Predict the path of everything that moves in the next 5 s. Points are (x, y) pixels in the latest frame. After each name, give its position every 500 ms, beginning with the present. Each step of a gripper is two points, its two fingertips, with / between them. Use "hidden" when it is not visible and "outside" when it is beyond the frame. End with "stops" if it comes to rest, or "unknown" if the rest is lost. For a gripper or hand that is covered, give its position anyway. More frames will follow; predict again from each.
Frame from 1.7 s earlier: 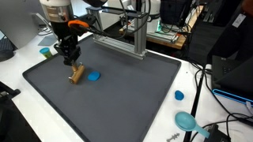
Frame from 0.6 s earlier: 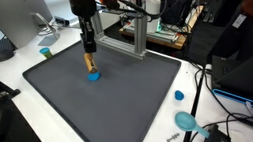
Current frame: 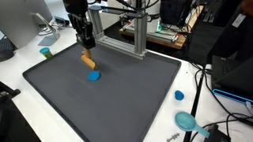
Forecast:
wooden roller with handle: (89, 58) (90, 62) (92, 66) (91, 67) (91, 69) (91, 68) (91, 67) (91, 67) (92, 66) (94, 62) (95, 58)
gripper: (82, 40)/(87, 44) (85, 44)/(90, 48) (85, 50)/(90, 53) (84, 53)/(88, 57) (84, 53)/(89, 58) (84, 53)/(89, 57) (84, 53)/(89, 57) (84, 53)/(89, 57) (84, 52)/(89, 56) (85, 51)/(90, 55) (84, 51)/(90, 54)

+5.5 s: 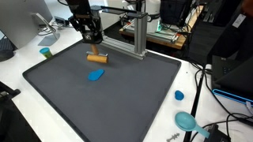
wooden roller with handle: (96, 53) (99, 53) (100, 54) (97, 58) (94, 63) (96, 66) (95, 66) (93, 61) (93, 55) (95, 46) (98, 36)
gripper: (87, 39)/(95, 40) (92, 40)/(101, 38) (90, 40)/(99, 38) (88, 45)/(97, 43) (84, 52)/(93, 50) (87, 55)/(96, 53) (86, 56)/(95, 53) (85, 52)/(92, 50) (82, 47)/(91, 45) (84, 14)/(93, 12) (88, 10)/(97, 9)

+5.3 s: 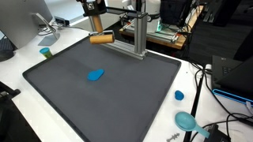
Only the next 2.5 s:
wooden roller with handle: (99, 30) (105, 31) (115, 25) (118, 25) (121, 25) (125, 25)
gripper: (89, 12)/(98, 11) (97, 12)/(106, 12) (109, 5)/(116, 6) (112, 7)/(119, 8) (116, 8)/(123, 9) (121, 7)/(128, 8)

